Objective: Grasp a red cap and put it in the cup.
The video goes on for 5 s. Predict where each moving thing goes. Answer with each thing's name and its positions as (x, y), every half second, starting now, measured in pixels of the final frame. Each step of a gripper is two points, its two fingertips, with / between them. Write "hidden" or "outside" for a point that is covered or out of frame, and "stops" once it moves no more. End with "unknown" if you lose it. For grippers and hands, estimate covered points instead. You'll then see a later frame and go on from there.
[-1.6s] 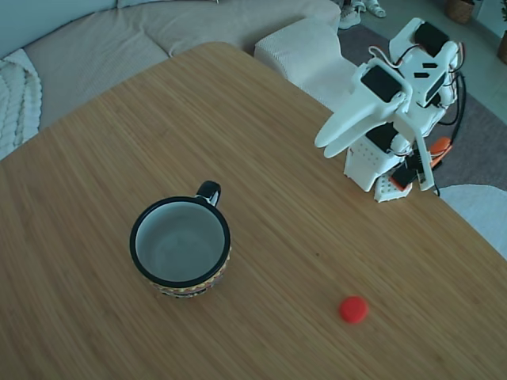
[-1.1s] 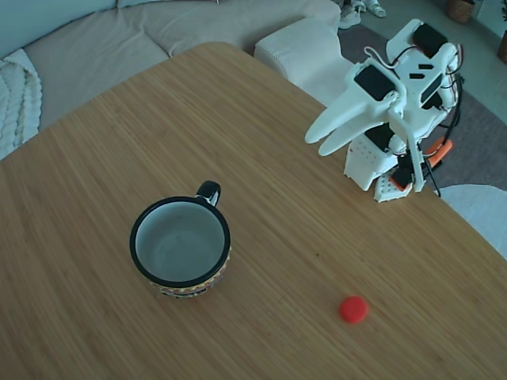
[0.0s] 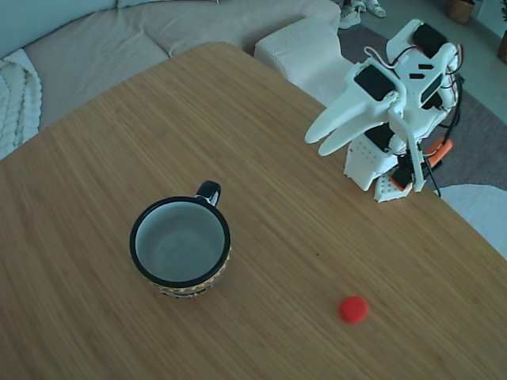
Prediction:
gripper: (314, 149)/(321, 161) (314, 149)/(321, 161) (320, 155)/(326, 165) (329, 179)/(333, 183) (344, 262)/(347, 241) (372, 273)/(368, 242) (366, 272)/(363, 240) (352, 276)/(351, 245) (347, 285)/(347, 253) (373, 296)/(368, 263) (351, 294)/(351, 262)

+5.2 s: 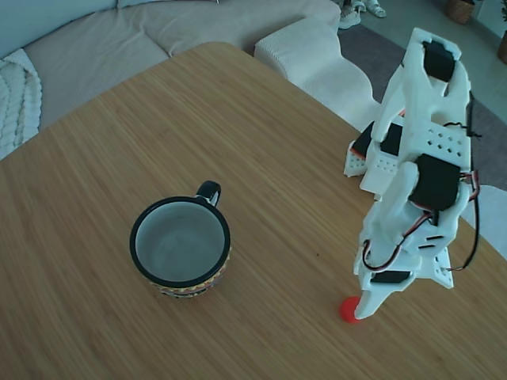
gripper: (359, 299)/(357, 267) (339, 307)/(340, 275) (363, 310)/(359, 279) (368, 306)/(363, 275) (363, 299)/(359, 269) (357, 300)/(354, 270) (357, 301)/(354, 271) (357, 306)/(354, 276) (348, 308)/(347, 278) (355, 309)/(353, 279) (354, 310)/(351, 281)

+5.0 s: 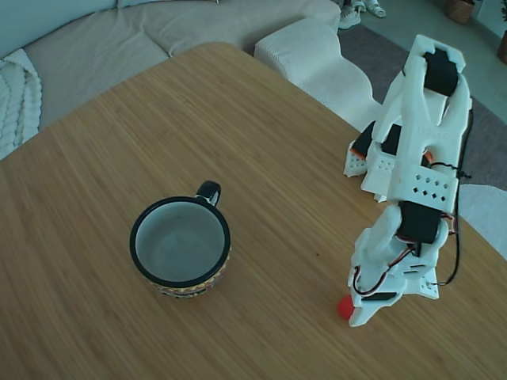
red cap: (351, 308) (350, 301) (343, 296) (325, 264) (312, 218) (301, 170) (245, 168) (195, 198) (188, 216) (182, 233) (182, 247)
gripper: (354, 310)/(351, 281) (353, 310)/(353, 292) (344, 309)/(345, 290) (327, 282)/(331, 264) (314, 223)/(322, 211) (292, 178)/(303, 172) (236, 176)/(253, 171) (183, 204)/(203, 198) (169, 235)/(188, 227) (170, 251)/(188, 242) (170, 252)/(192, 241)

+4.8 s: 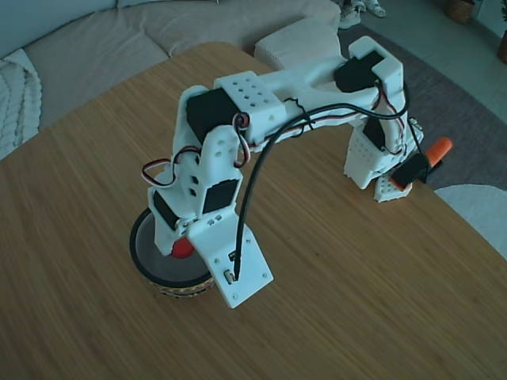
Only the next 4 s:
red cap: (179, 244) (186, 251) (192, 257) stops
gripper: (170, 252)/(188, 243) (170, 252)/(202, 236) (172, 245)/(205, 229) (180, 206)/(215, 195) (235, 137)/(263, 139) (319, 154)/(331, 149) (347, 125)/(350, 131) (363, 97)/(362, 106) (367, 83)/(365, 94)

